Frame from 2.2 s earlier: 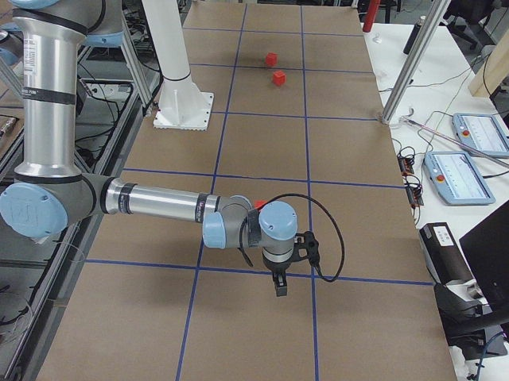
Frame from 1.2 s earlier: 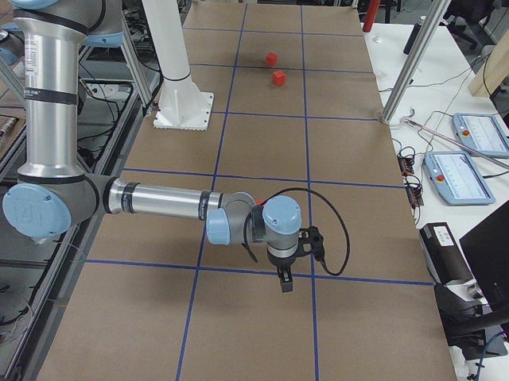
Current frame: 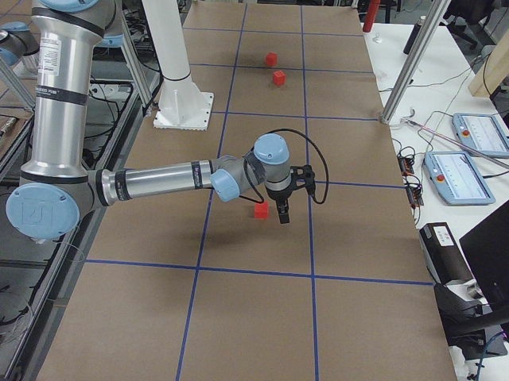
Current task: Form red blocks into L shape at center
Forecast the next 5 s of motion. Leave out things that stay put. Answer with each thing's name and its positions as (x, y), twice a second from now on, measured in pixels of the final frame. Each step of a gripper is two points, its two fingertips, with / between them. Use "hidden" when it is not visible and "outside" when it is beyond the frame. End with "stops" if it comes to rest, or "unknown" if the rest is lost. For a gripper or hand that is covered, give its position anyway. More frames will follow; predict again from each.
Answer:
red cube: (261, 210) (261, 210) (261, 210) (268, 199) (280, 180) (288, 149) (281, 126) (275, 114) (274, 112) stops
robot's right gripper: (276, 197)/(278, 219) (265, 195)/(265, 214) (261, 201)/(262, 220) (260, 205)/(261, 219) (274, 184)/(276, 195) (286, 143)/(288, 153) (277, 118)/(278, 126) (273, 110)/(273, 117) stops

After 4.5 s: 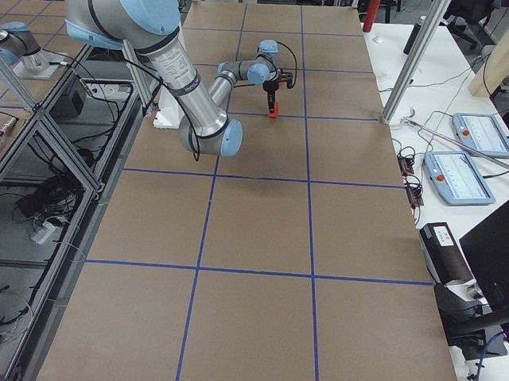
robot's left gripper: outside/(286, 4) outside/(286, 4) outside/(286, 4) outside/(286, 4) outside/(286, 4) outside/(288, 3) outside/(299, 3) (306, 17)/(303, 23) (290, 51)/(290, 56) (275, 69)/(278, 77) (270, 75)/(274, 83)
robot's right gripper: (272, 107)/(272, 114) (271, 108)/(271, 115) (270, 109)/(270, 115) (270, 109)/(269, 116) (269, 105)/(269, 116) (283, 105)/(282, 117) (314, 125)/(316, 140) (328, 173)/(336, 194) (301, 233)/(309, 260) (281, 254)/(286, 282) (279, 255)/(284, 283)

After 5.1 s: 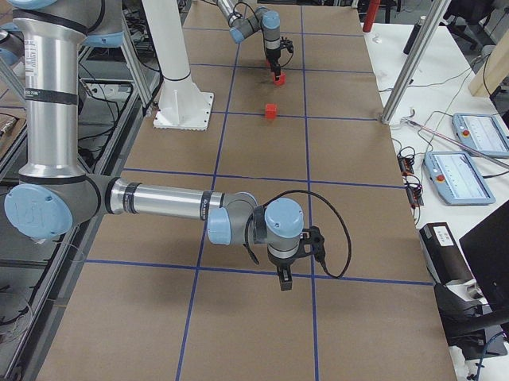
red cube: (278, 78) (278, 78) (282, 75) (293, 89) (294, 102) (291, 107) (288, 110) (286, 111) stops
robot's left gripper: (270, 76)/(274, 84) (271, 78)/(274, 85) (275, 77)/(276, 83) (288, 87)/(288, 93) (290, 104)/(289, 111) (285, 109)/(284, 116) (283, 110)/(282, 117) (280, 111)/(280, 119) stops
robot's right gripper: (279, 255)/(284, 283) (278, 255)/(283, 284) (276, 257)/(281, 286) (274, 259)/(278, 288) stops

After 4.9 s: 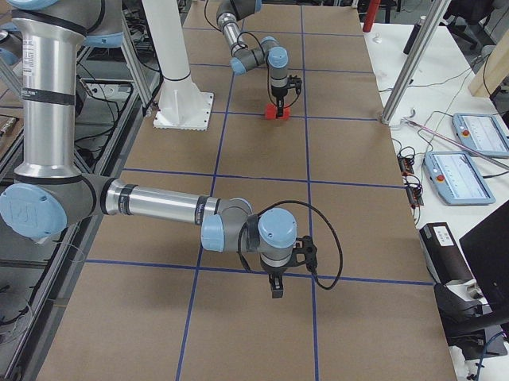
robot's left gripper: (278, 112)/(278, 119) (277, 112)/(277, 119) (277, 112)/(277, 120) (276, 113)/(276, 120) (276, 110)/(276, 121) (277, 102)/(276, 113) (284, 73)/(280, 83) (280, 54)/(274, 62) (276, 52)/(271, 60) stops

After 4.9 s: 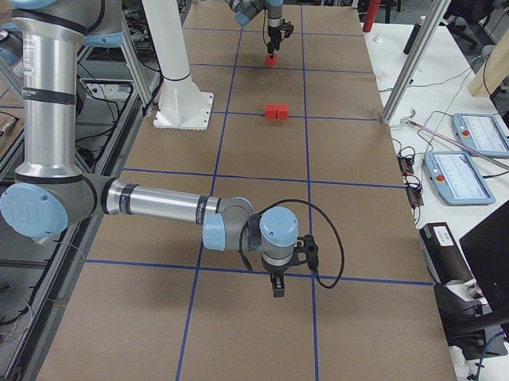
red cube: (271, 60) (271, 60) (271, 60) (271, 60) (271, 60) (278, 60) (286, 60) (290, 63) (295, 65) (293, 73) (290, 81)
robot's left gripper: (274, 55)/(269, 63) (273, 55)/(267, 63) (272, 56)/(266, 63) (270, 57)/(264, 65) (269, 59)/(265, 65) (271, 60)/(267, 64) (285, 62)/(280, 65) (292, 63)/(287, 67) (297, 66)/(289, 70) (292, 75)/(283, 77) (291, 86)/(281, 87)

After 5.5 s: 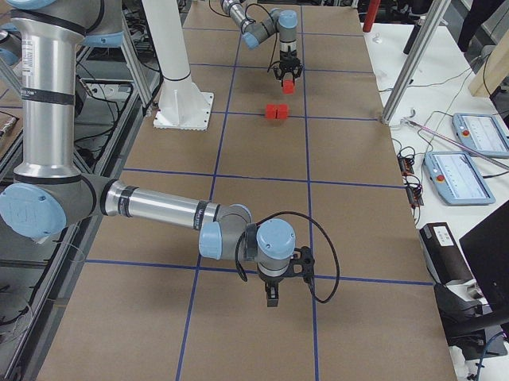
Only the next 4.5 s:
red cube: (288, 87) (285, 92) (283, 98) (281, 102) stops
robot's left gripper: (284, 97)/(275, 97) (281, 101)/(271, 100) (282, 104)/(272, 104) (283, 105)/(273, 105) (283, 106)/(273, 105) (283, 106)/(273, 105) (284, 107)/(274, 106) (284, 107)/(274, 107) (283, 108)/(273, 108) (287, 106)/(270, 106)

